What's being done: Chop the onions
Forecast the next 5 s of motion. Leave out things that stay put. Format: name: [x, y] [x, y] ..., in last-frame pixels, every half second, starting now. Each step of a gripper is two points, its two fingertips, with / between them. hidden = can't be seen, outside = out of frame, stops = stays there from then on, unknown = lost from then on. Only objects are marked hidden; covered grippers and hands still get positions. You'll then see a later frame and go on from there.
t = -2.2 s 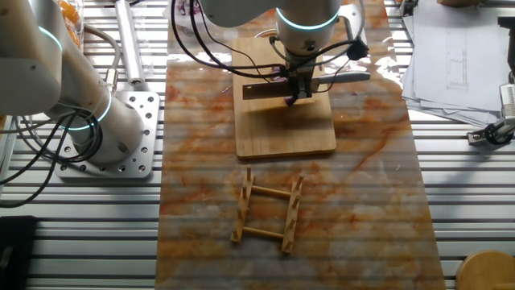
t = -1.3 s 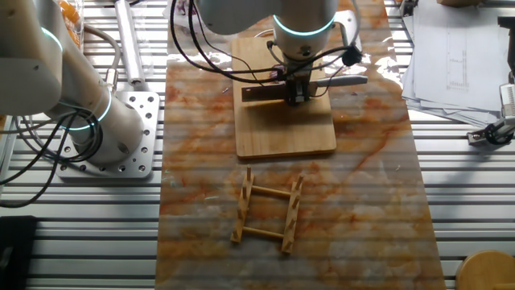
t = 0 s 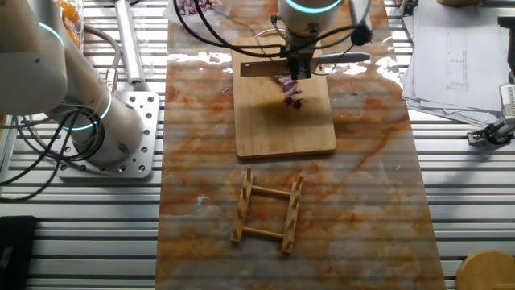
steel cleaver: [300, 64] [306, 68] [311, 65] [315, 54] [315, 49] [315, 49] [314, 48] [314, 47] [312, 47] [310, 50] [309, 51]
gripper: [294, 72]/[294, 73] [304, 79]/[304, 79] [307, 73]/[307, 73] [309, 59]/[309, 59] [309, 58]/[309, 59] [308, 58]/[308, 59] [312, 56]/[313, 57] [311, 53]/[311, 54] [304, 58]/[304, 58] stops

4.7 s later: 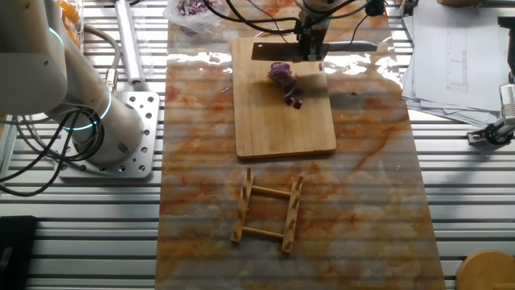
steel cleaver: [310, 51] [309, 51] [304, 52] [299, 53] [298, 53] [296, 53] [296, 53] [296, 54] [295, 56] [296, 56] [302, 52]
gripper: [303, 59]/[303, 59] [303, 59]/[303, 59] [297, 60]/[298, 60] [294, 62]/[294, 63] [291, 62]/[291, 62] [290, 62]/[290, 62] [290, 62]/[290, 62] [290, 63]/[290, 64] [286, 67]/[286, 67] [292, 65]/[292, 66] [296, 61]/[296, 62]

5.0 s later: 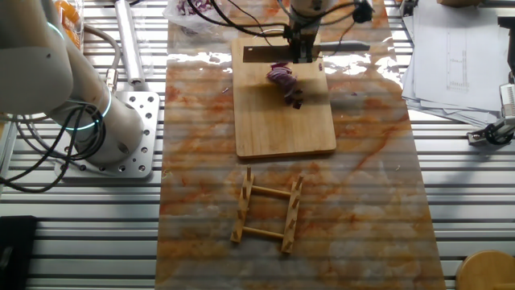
steel cleaver: [302, 52] [303, 54] [304, 57] [303, 63] [301, 60] [300, 58] [299, 58] [303, 58] [307, 57] [313, 60] [320, 64]
gripper: [296, 61]/[296, 62] [297, 63]/[297, 64] [298, 65]/[298, 66] [296, 72]/[296, 72] [295, 68]/[295, 68] [294, 66]/[294, 66] [293, 67]/[293, 67] [291, 70]/[291, 70] [299, 65]/[299, 65] [307, 78]/[307, 79] [317, 85]/[317, 85]

